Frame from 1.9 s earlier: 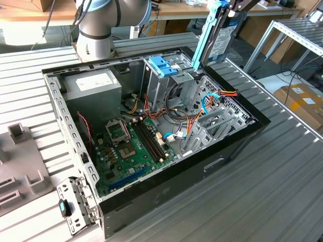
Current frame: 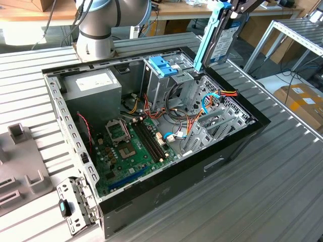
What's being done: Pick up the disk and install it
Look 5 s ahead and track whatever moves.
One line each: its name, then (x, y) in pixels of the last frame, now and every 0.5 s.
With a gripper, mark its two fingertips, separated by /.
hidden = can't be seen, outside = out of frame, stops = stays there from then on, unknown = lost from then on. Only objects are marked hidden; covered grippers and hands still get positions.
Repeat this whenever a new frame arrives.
hard disk in blue caddy: (220, 35) (220, 35) (221, 36) (222, 36) (222, 37) (223, 37) (223, 37) (224, 38) stops
gripper: (216, 21)/(225, 27) (216, 21)/(225, 27) (217, 22)/(226, 28) (218, 22)/(227, 29) (218, 22)/(227, 29) (219, 23)/(228, 29) (219, 23)/(229, 30) (220, 24)/(229, 30) stops

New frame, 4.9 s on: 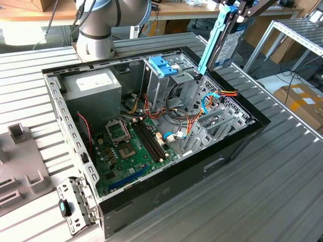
hard disk in blue caddy: (225, 39) (226, 39) (227, 40) (227, 41) (228, 41) (230, 43) (231, 43) (232, 44) (233, 45) (235, 46) (236, 47)
gripper: (221, 25)/(231, 31) (222, 25)/(232, 32) (223, 26)/(232, 32) (223, 26)/(233, 32) (224, 26)/(233, 33) (225, 27)/(235, 34) (227, 29)/(237, 35) (228, 29)/(238, 36) (229, 30)/(238, 36) (229, 30)/(239, 37) (231, 32)/(241, 38)

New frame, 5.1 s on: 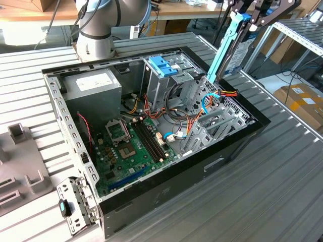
hard disk in blue caddy: (236, 47) (238, 49) (241, 51) (242, 52) (244, 53) (245, 54) (247, 55) (248, 57) (249, 58) (251, 59) (252, 60)
gripper: (232, 32)/(242, 39) (235, 34)/(245, 41) (236, 35)/(247, 42) (238, 37)/(248, 44) (240, 38)/(250, 45) (241, 39)/(251, 46) (243, 40)/(253, 47) (244, 41)/(255, 48) (245, 42)/(256, 49) (247, 43)/(257, 50) (248, 44)/(259, 52)

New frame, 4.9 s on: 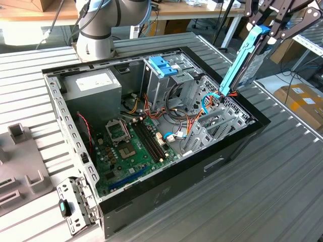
hard disk in blue caddy: (252, 60) (253, 61) (255, 62) (257, 63) (258, 64) (259, 65) (260, 65) stops
gripper: (248, 44)/(259, 52) (249, 45)/(260, 52) (251, 46)/(262, 54) (253, 47)/(264, 55) (255, 48)/(266, 56) (256, 49)/(267, 57) (257, 49)/(269, 57) stops

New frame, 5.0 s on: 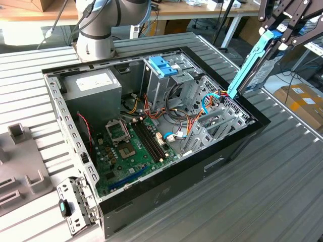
hard disk in blue caddy: (262, 64) (261, 63) (262, 63) (264, 65) (266, 66) (268, 68) (272, 70) (275, 73) (278, 75) (282, 78) (283, 79)
gripper: (260, 48)/(270, 57) (258, 46)/(267, 55) (259, 47)/(269, 56) (261, 49)/(271, 57) (264, 50)/(274, 59) (267, 51)/(277, 61) (271, 54)/(281, 63) (274, 56)/(285, 66) (278, 59)/(289, 69) (283, 62)/(294, 72) (284, 63)/(294, 72)

